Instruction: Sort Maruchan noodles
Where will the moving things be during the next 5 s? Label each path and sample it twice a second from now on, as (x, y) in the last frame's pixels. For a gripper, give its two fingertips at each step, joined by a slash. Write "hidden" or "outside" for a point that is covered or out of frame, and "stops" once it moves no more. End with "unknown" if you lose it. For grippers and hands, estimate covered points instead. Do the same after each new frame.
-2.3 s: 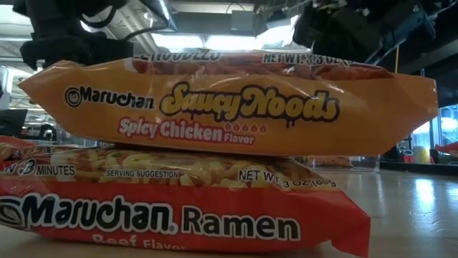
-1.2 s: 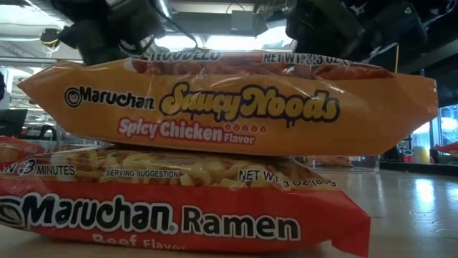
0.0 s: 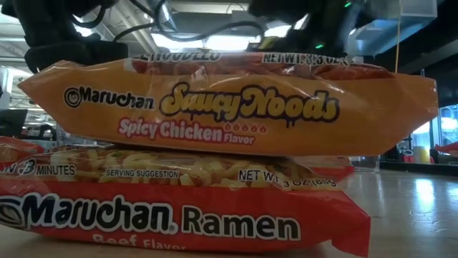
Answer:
red beef ramen packet: (297, 165) (393, 173) stops
robot's left gripper: (99, 139)/(98, 138) (93, 128)/(89, 124) (97, 156)/(94, 156) (151, 160)/(151, 157) (157, 124)/(156, 117) (143, 166)/(141, 165) (157, 182)/(156, 183) (169, 172)/(169, 171) (178, 164)/(179, 163) (179, 163)/(179, 163) (170, 152)/(168, 150)
robot's right gripper: (284, 166)/(283, 163) (314, 111)/(313, 119) (212, 133)/(227, 145) (235, 134)/(247, 143) (223, 122)/(237, 136) (196, 149)/(220, 167) (188, 139)/(212, 162) (175, 119)/(197, 148) (175, 121)/(197, 150) (175, 136)/(188, 153) (198, 116)/(202, 123)

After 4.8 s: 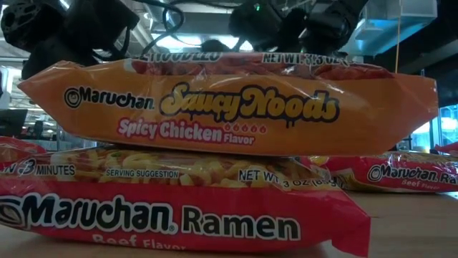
robot's left gripper: (177, 161)/(176, 160) (165, 149)/(162, 146) stops
robot's right gripper: (182, 133)/(188, 142) (242, 88)/(243, 93) (310, 74)/(309, 74) (328, 96)/(325, 94) (325, 130)/(323, 128) (323, 146)/(319, 144) (322, 146)/(318, 142) (327, 145)/(320, 138) (325, 143)/(318, 135) (325, 132)/(318, 124) (304, 84)/(303, 78)

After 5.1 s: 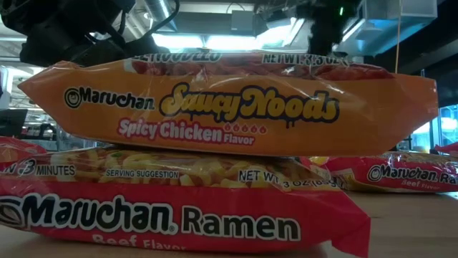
red beef ramen packet: (395, 172) (395, 172) (395, 172) (395, 172) (395, 172) (390, 171) (383, 170) (377, 169) (372, 168) (366, 167) (366, 167)
robot's left gripper: (168, 145)/(166, 142) (177, 135)/(177, 129) (179, 134)/(177, 125) (178, 135)/(177, 126) (178, 135)/(176, 126) (179, 135)/(176, 126) (179, 135)/(176, 126) (178, 135)/(176, 126) (178, 136)/(176, 127) (178, 136)/(176, 127) (180, 135)/(180, 127)
robot's right gripper: (300, 70)/(301, 68) (330, 29)/(323, 48) outside outside outside outside outside (371, 112)/(372, 116) outside outside outside

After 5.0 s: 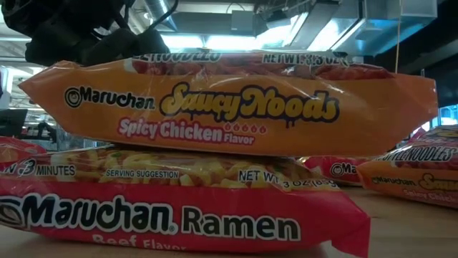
red beef ramen packet: (366, 167) (366, 167) (366, 167) (366, 167) (366, 167) (383, 163) (404, 157) stops
orange spicy chicken noodle packet: (433, 168) (433, 168) (433, 168) (433, 168) (433, 168) (405, 166) (368, 165) stops
robot's left gripper: (180, 135)/(180, 127) (185, 132)/(186, 125) (195, 110)/(195, 98) (254, 29)/(254, 3) outside (457, 132)/outside (398, 101)/(426, 87) outside outside outside outside

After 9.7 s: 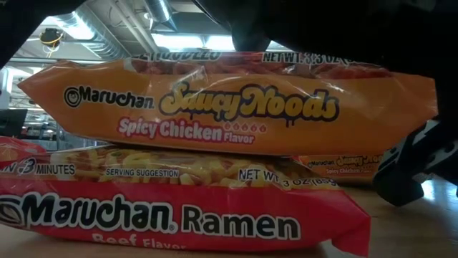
orange spicy chicken noodle packet: hidden hidden hidden hidden hidden (390, 44) (333, 53) hidden hidden hidden hidden
robot's left gripper: outside outside outside outside outside (335, 7)/outside (247, 34)/(242, 11) (224, 62)/(218, 44) (226, 60)/(220, 43) stops
robot's right gripper: outside outside outside outside outside (365, 48)/(363, 49) (315, 57)/(314, 56) (321, 92)/(319, 90) (333, 132)/(331, 130) (326, 143)/(320, 137) (332, 119)/(325, 115)

